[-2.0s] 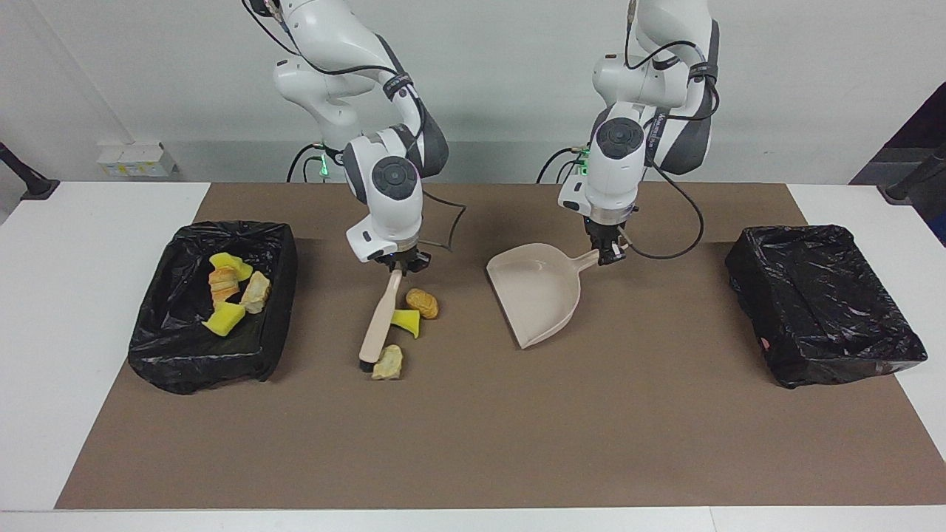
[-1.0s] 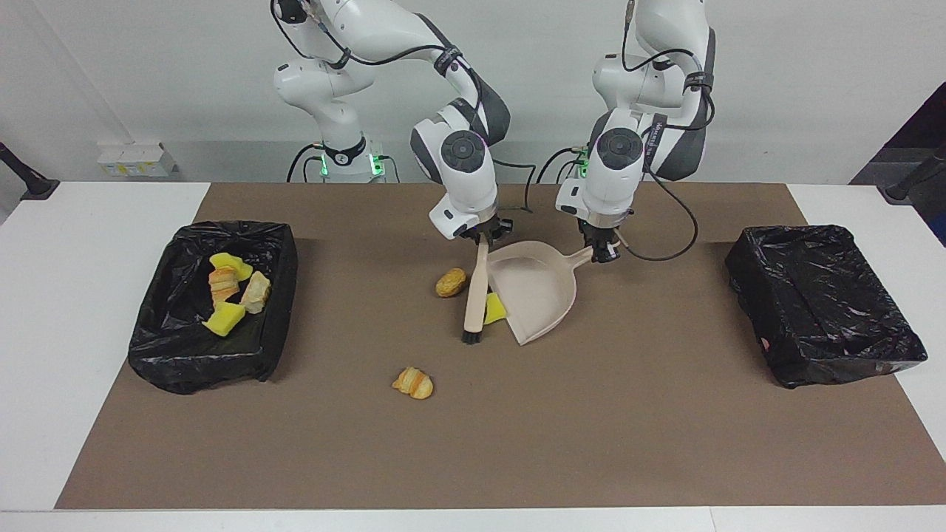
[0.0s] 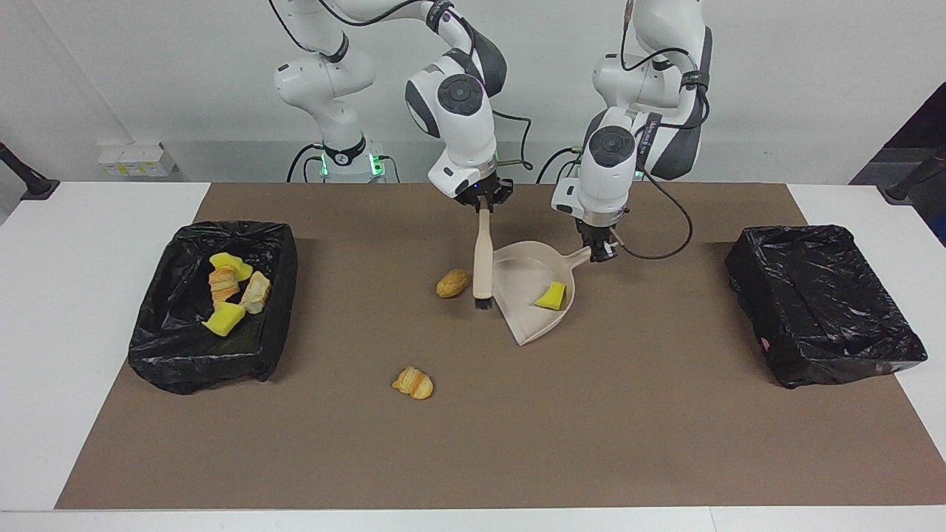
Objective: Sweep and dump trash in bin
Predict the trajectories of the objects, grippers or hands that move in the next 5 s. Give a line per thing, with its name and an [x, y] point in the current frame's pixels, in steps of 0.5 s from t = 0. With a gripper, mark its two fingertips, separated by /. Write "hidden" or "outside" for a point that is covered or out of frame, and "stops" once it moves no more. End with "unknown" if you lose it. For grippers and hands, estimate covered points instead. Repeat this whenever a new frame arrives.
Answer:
beige hand brush: [483, 259] [423, 257] [401, 273] [454, 273] [479, 280] [441, 322] [376, 388] [390, 414] [466, 368] [508, 328] [504, 300]
beige dustpan: [532, 287] [523, 285] [523, 285] [523, 285] [523, 287] [525, 294] [529, 307] [531, 309] [531, 309] [531, 309] [544, 311]
brown toy potato: [452, 282] [452, 282] [452, 282] [476, 279] [503, 281] [502, 290] [507, 304] [508, 307] [508, 307] [520, 295] [541, 285]
yellow sponge wedge: [551, 297] [544, 294] [544, 294] [544, 294] [544, 296] [546, 304] [553, 312] [556, 313] [556, 313] [556, 313] [569, 314]
striped toy croissant: [414, 383] [414, 383] [414, 383] [414, 383] [414, 383] [414, 383] [414, 383] [417, 382] [471, 350] [514, 318] [536, 309]
robot's right gripper: [480, 211]/[491, 211] [422, 210]/[433, 211] [399, 228]/[410, 228] [461, 230]/[471, 230] [481, 232]/[491, 232] [441, 273]/[452, 272] [353, 335]/[366, 333] [364, 362]/[375, 358] [436, 321]/[446, 317] [483, 275]/[493, 271] [465, 263]/[476, 260]

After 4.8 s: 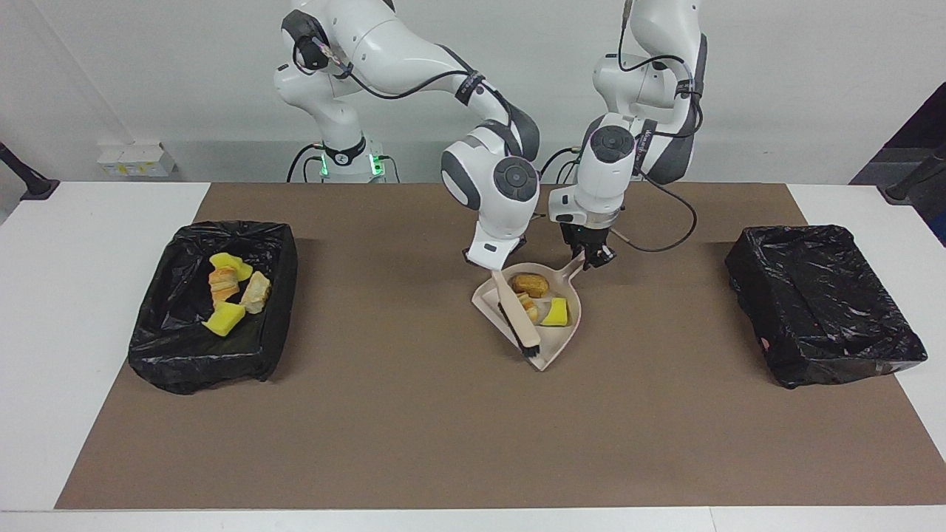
beige hand brush: [517, 313] [489, 285] [460, 256] [490, 221] stops
beige dustpan: [531, 309] [559, 313] [588, 316] [708, 300] [795, 277] [871, 259] [887, 262] [891, 263] [899, 258] [905, 255] [888, 267]
brown toy potato: [531, 284] [553, 287] [574, 291] [680, 275] [767, 251] [844, 233] [840, 244] [814, 263] [806, 272] stops
yellow sponge wedge: [556, 313] [584, 315] [613, 318] [729, 296] [819, 274] [900, 258] [908, 267] [894, 272] [883, 275] [879, 279] [848, 282]
striped toy croissant: [525, 306] [550, 312] [574, 318] [690, 303] [775, 278] [850, 260] [832, 281] [809, 292] stops
robot's left gripper: [576, 260]/[586, 268] [578, 264]/[588, 272] [620, 258]/[633, 265] [723, 230]/[739, 235] [827, 204]/[843, 210] [916, 188]/[934, 195] outside outside outside outside outside
robot's right gripper: [485, 266]/[495, 262] [432, 251]/[444, 249] [449, 209]/[460, 208] [481, 177]/[491, 176] [485, 183]/[494, 182] [482, 188]/[498, 188] [465, 207]/[500, 210] [395, 249]/[435, 258] [299, 234]/[343, 246] [267, 198]/[315, 208] [253, 189]/[303, 198]

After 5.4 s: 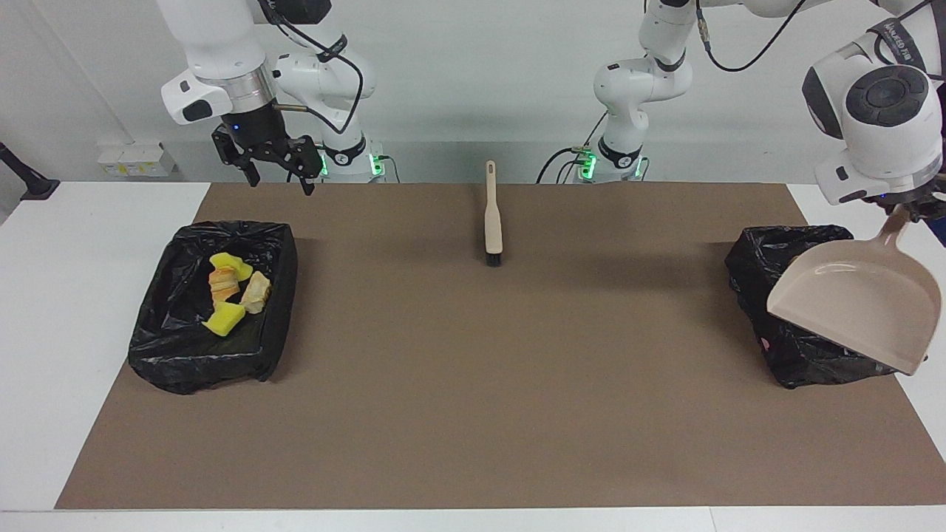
beige dustpan: [859, 299] [781, 334] [639, 349] [528, 356] [484, 350] stops
robot's left gripper: [896, 209]/[919, 214] [777, 248]/[798, 249] [631, 263]/[648, 264] [504, 288]/[518, 289] [477, 284]/[491, 285] [476, 287]/[489, 288] [480, 294]/[515, 294] [547, 301]/[590, 297] [627, 279]/[672, 277] [701, 261]/[745, 259] [744, 253]/[792, 250]
robot's right gripper: [257, 184]/[307, 192] [252, 183]/[302, 191] [247, 183]/[297, 192] [239, 186]/[290, 193] stops

